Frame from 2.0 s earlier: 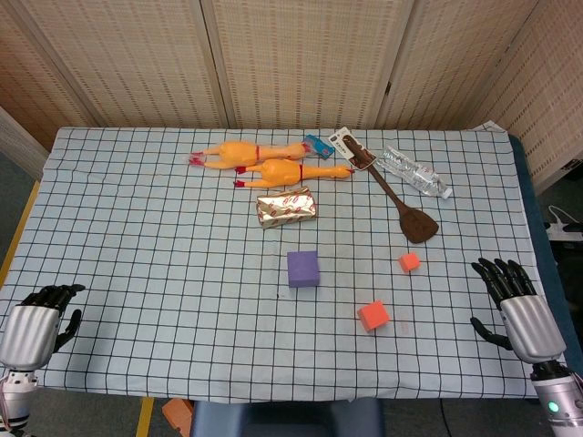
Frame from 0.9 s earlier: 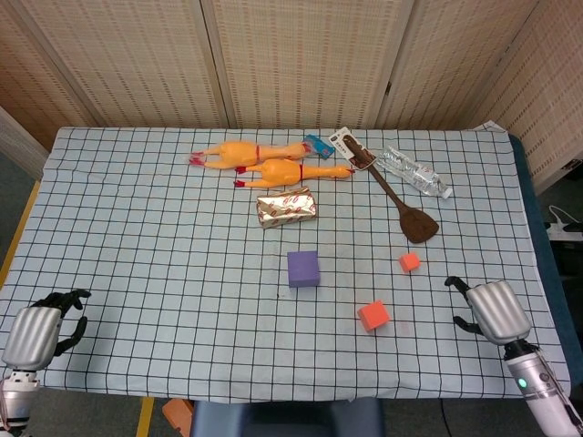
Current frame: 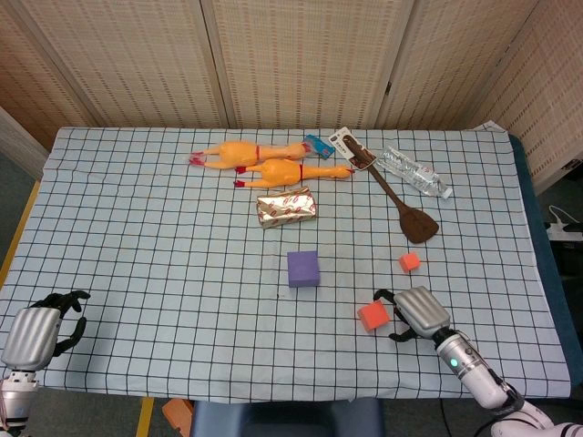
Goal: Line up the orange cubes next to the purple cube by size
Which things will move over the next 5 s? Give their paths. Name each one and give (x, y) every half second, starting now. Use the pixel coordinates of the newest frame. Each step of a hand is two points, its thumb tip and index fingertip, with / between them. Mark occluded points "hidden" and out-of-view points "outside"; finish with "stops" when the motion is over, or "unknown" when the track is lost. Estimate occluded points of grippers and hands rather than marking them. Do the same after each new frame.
larger orange cube: (373, 316) (376, 320) (374, 305) (363, 288) (352, 279) (345, 275) (341, 273) stops
left robot hand: (84, 319)/(89, 297) (85, 319)/(92, 298) (89, 321)/(96, 300) (91, 322)/(97, 300) (91, 323)/(98, 301) (93, 324)/(100, 303) (94, 325)/(101, 305) stops
right robot hand: (390, 336)/(374, 299) (384, 334)/(374, 305) (378, 317)/(374, 292) (365, 300)/(366, 277) (353, 291)/(354, 268) (346, 287)/(347, 264) (342, 285)/(344, 261) (339, 285)/(341, 261) (338, 284)/(341, 260) (343, 282)/(342, 258) (344, 284)/(340, 255)

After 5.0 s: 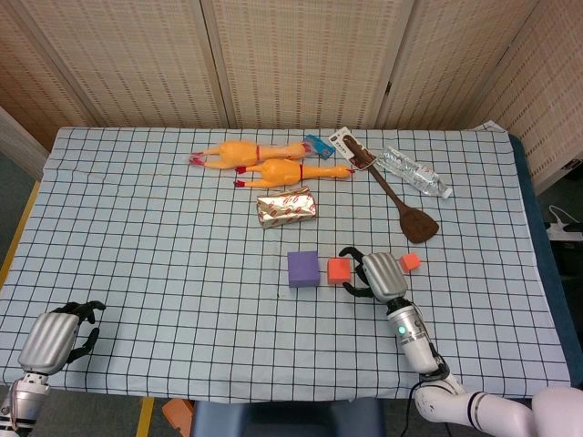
larger orange cube: (339, 271) (339, 271) (339, 271) (339, 271) (337, 271) (336, 271) (335, 271) (332, 271) (328, 271) stops
right robot hand: (344, 284)/(340, 255) (356, 282)/(351, 261) (368, 280)/(362, 279) (362, 277)/(355, 279) (357, 275)/(349, 278) (357, 271)/(350, 274) (355, 268)/(348, 271) (351, 269)/(343, 271) (347, 268)/(340, 271) (343, 270)/(336, 272) (362, 259)/(354, 250)

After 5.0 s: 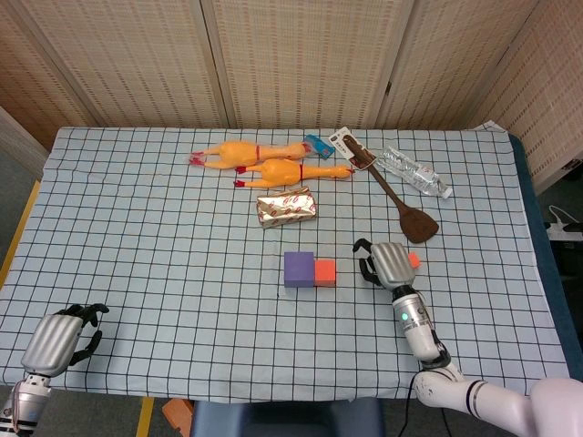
small orange cube: (409, 262) (409, 262) (409, 262) (409, 262) (409, 265) (397, 270) (372, 275) (359, 276) (353, 276) (349, 274) (347, 273)
right robot hand: (362, 259)/(354, 250) (402, 271)/(396, 248) (412, 274)/(406, 248) (417, 273)/(413, 247) (411, 275)/(410, 256) (399, 279)/(398, 261) (374, 284)/(374, 266) (362, 284)/(362, 267) (356, 284)/(356, 267) (352, 283)/(352, 265) (350, 282)/(351, 264)

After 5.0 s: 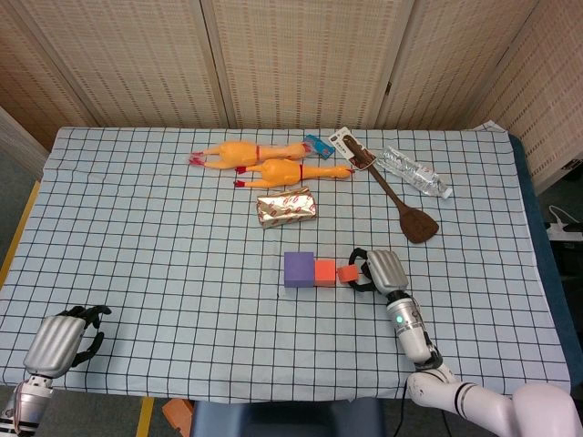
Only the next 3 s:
right robot hand: (350, 282)/(351, 264) (351, 282)/(348, 257) (358, 282)/(354, 254) (372, 269)/(365, 270) (368, 269)/(358, 273) (364, 273)/(353, 276) (361, 275)/(351, 279)

